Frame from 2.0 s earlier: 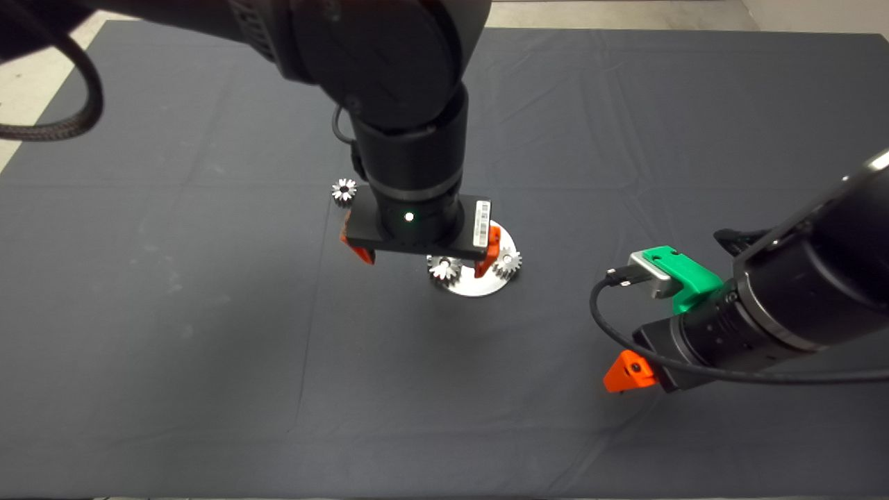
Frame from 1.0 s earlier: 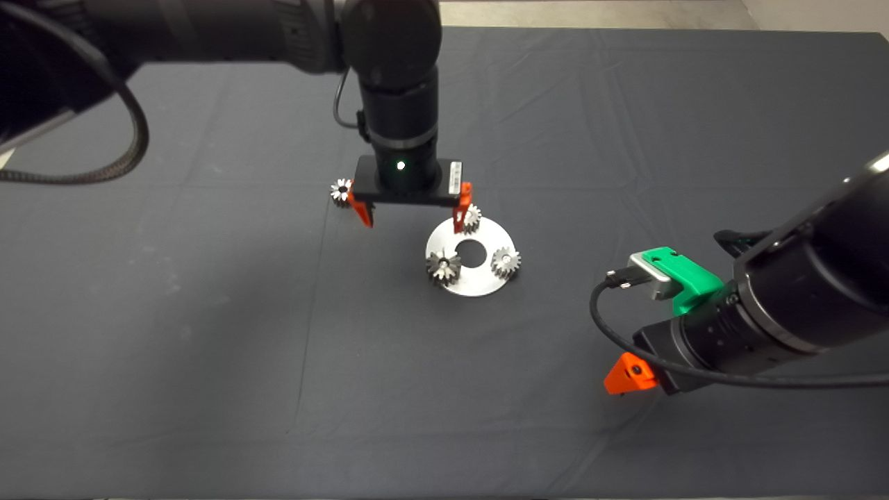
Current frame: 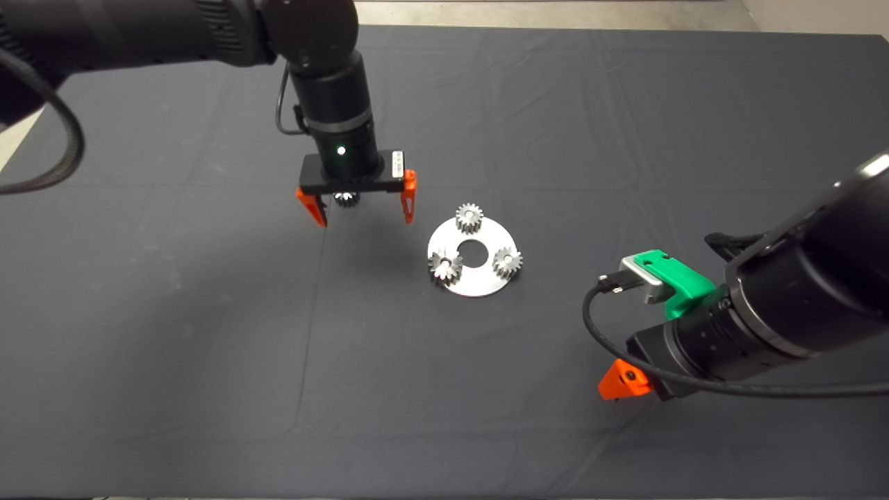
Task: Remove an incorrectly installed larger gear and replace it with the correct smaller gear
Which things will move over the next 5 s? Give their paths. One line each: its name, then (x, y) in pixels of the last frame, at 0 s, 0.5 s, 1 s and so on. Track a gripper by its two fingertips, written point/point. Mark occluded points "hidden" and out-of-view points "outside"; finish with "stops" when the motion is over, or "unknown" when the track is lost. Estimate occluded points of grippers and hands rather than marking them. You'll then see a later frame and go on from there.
left gripper: (324, 226)/(408, 222) (345, 212)/(423, 212) (342, 202)/(415, 205) (332, 192)/(401, 195) (320, 186)/(388, 189) (308, 195)/(375, 202) (310, 198)/(375, 206) (329, 187)/(397, 195) (351, 150)/(428, 149) (372, 205)/(447, 204) (388, 249)/(462, 248)
right gripper: (603, 397)/(599, 387) (602, 396)/(597, 386) (601, 397)/(597, 387) (600, 401)/(596, 391) (600, 408)/(596, 399) (597, 414)/(592, 404) stops

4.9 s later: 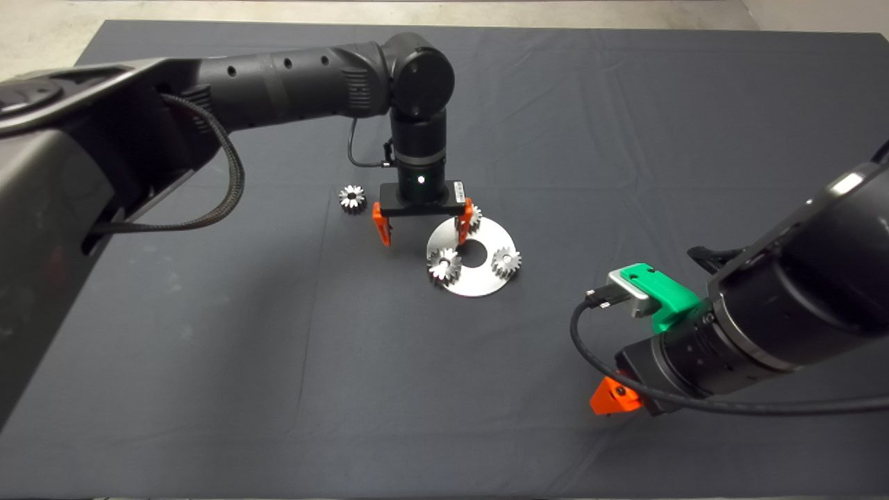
large silver gear: (444, 267) (444, 267) (444, 267) (444, 267) (444, 267) (444, 267) (444, 267) (442, 267) (442, 267) (441, 265) (438, 233)
left gripper: (388, 246)/(461, 244) (391, 259)/(465, 257) (394, 272)/(469, 269) (400, 275)/(468, 272) (406, 274)/(465, 272) (412, 274)/(463, 272) (418, 274)/(463, 274) (421, 274)/(461, 274) (421, 274)/(461, 274) (421, 271)/(461, 271) (417, 237)/(458, 237)

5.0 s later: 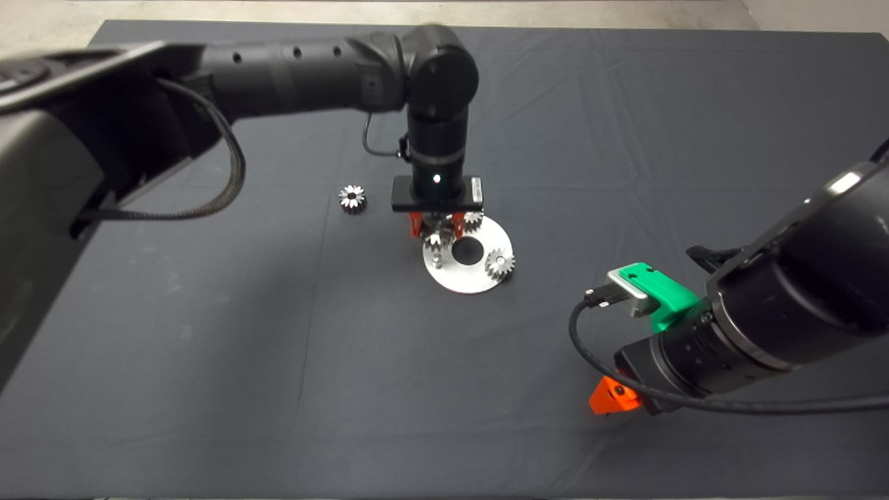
large silver gear: (438, 233) (419, 217) (377, 219) (340, 227) (343, 235) (347, 243) stops
left gripper: (417, 237)/(458, 237) (398, 224)/(441, 221) (356, 228)/(399, 224) (317, 235)/(361, 230) (314, 238)/(361, 233) (311, 241)/(361, 236) (310, 239)/(362, 235) (315, 223)/(367, 221) (320, 207)/(371, 207) (323, 198)/(372, 200) (324, 198)/(369, 199)

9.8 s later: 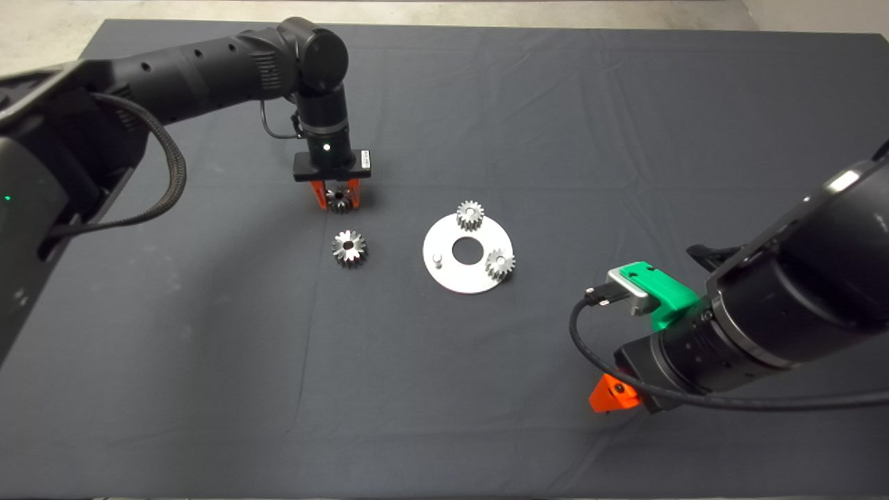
small silver gear: (339, 200) (339, 200) (345, 199) (357, 181) (373, 165) (405, 194) (417, 213) (425, 229) (430, 240) (432, 243) (433, 249)
left gripper: (324, 208)/(356, 207) (325, 209)/(356, 208) (331, 209)/(362, 208) (341, 189)/(373, 187) (358, 172)/(391, 170) (386, 198)/(423, 203) (398, 217)/(435, 223) (405, 233)/(443, 240) (411, 244)/(448, 251) (414, 248)/(450, 254) (415, 254)/(451, 259)
right gripper: (594, 411)/(589, 401) (594, 411)/(589, 401) (593, 409)/(588, 400) (587, 390)/(583, 381) (584, 358)/(580, 349) (594, 347)/(589, 339) (609, 341)/(604, 333) (626, 335)/(622, 327) (637, 331)/(633, 323) stops

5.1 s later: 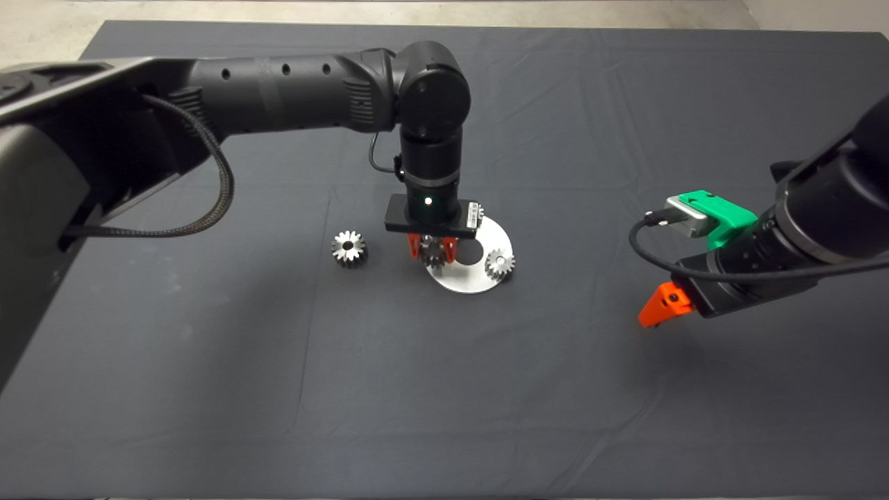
right gripper: (643, 326)/(639, 318) (643, 319)/(638, 311) (642, 314)/(638, 306) (649, 309)/(643, 301) (651, 301)/(647, 293) (655, 295)/(650, 287) (663, 301)/(657, 293) (664, 305)/(660, 297) (663, 297)/(658, 289) (658, 291)/(654, 282) (654, 285)/(650, 276)

